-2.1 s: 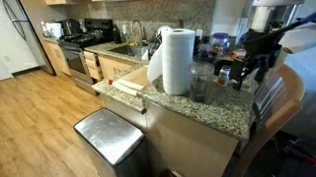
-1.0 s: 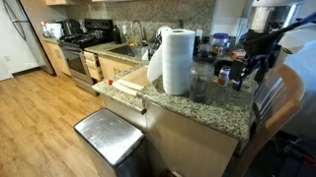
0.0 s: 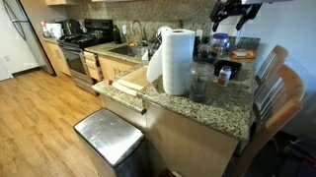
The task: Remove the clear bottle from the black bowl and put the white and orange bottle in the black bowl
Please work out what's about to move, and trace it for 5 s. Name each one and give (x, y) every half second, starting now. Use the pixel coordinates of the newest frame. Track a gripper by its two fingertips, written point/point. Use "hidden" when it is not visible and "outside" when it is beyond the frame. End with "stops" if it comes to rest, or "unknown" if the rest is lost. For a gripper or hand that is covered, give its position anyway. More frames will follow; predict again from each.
gripper: (236, 27)/(215, 28) (236, 24)/(215, 25) (250, 24)/(231, 23) (242, 27)/(224, 24) (239, 29)/(222, 25) (230, 28)/(215, 24) (225, 32)/(212, 28) (218, 39)/(205, 35) (217, 38)/(205, 34) (214, 35)/(203, 30) (213, 38)/(202, 33)

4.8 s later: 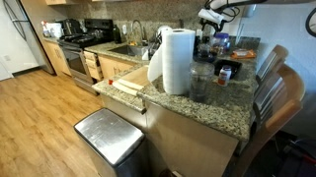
gripper: (214, 35)/(203, 31) (213, 45)/(202, 40) (213, 43)/(202, 38) (214, 43)/(203, 38) (213, 43)/(204, 39) (210, 42)/(207, 40) (211, 43)/(207, 41) (213, 43)/(206, 40) (212, 43)/(202, 39) stops

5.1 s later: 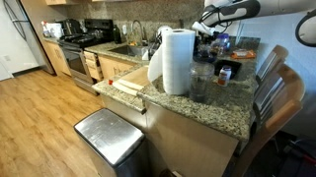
clear bottle: (204, 48) (204, 48) (216, 36) (228, 24) (228, 26) (225, 33) (220, 39) (209, 43) (220, 39) (238, 44) (243, 66)
gripper: (210, 43)/(202, 40) (210, 43)/(203, 41) (214, 28)/(207, 25) (233, 8)/(224, 7) (235, 13)/(225, 12) (224, 30)/(215, 29) (227, 26)/(219, 26) (213, 31)/(205, 29) (223, 27)/(214, 25) (242, 34)/(233, 33) (244, 65)/(234, 64)

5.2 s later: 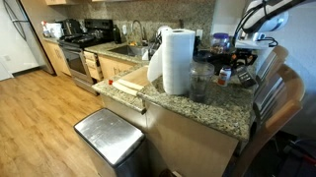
clear bottle: (244, 76) (241, 76) (236, 77) stops
gripper: (243, 71)/(233, 70) (242, 73)/(231, 71) (243, 72)/(230, 71) (241, 56)/(226, 53) (238, 52)/(223, 49) (226, 62)/(212, 58) (235, 62)/(219, 61) (237, 59)/(221, 59) (234, 64)/(218, 65) (232, 66)/(215, 68) (231, 68)/(214, 70)

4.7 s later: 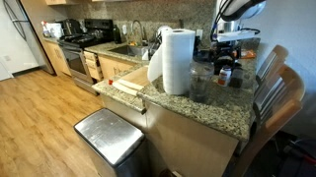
white and orange bottle: (224, 76) (224, 76) (224, 76) (224, 76) (224, 76) (224, 76) (224, 76) (220, 71) (215, 65) (211, 59) (210, 53)
gripper: (232, 67)/(215, 69) (231, 68)/(214, 70) (236, 71)/(218, 74) (235, 72)/(217, 75) (234, 71)/(216, 73) (229, 70)/(212, 72) (232, 71)/(215, 74) (228, 74)/(218, 76) (223, 66)/(213, 68) (215, 58)/(207, 57) (215, 49)/(207, 48)

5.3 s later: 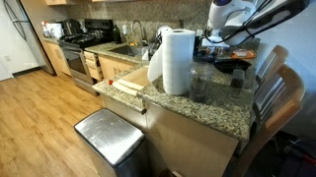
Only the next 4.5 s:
white and orange bottle: (210, 50) (208, 43) (212, 38) (209, 44) (205, 54) (207, 56) stops
gripper: (214, 46)/(206, 46) (214, 40)/(207, 38) (216, 37)/(210, 33) (212, 49)/(205, 46) (209, 56)/(201, 56) (221, 55)/(207, 56) (238, 54)/(223, 57) (240, 62)/(227, 65) stops

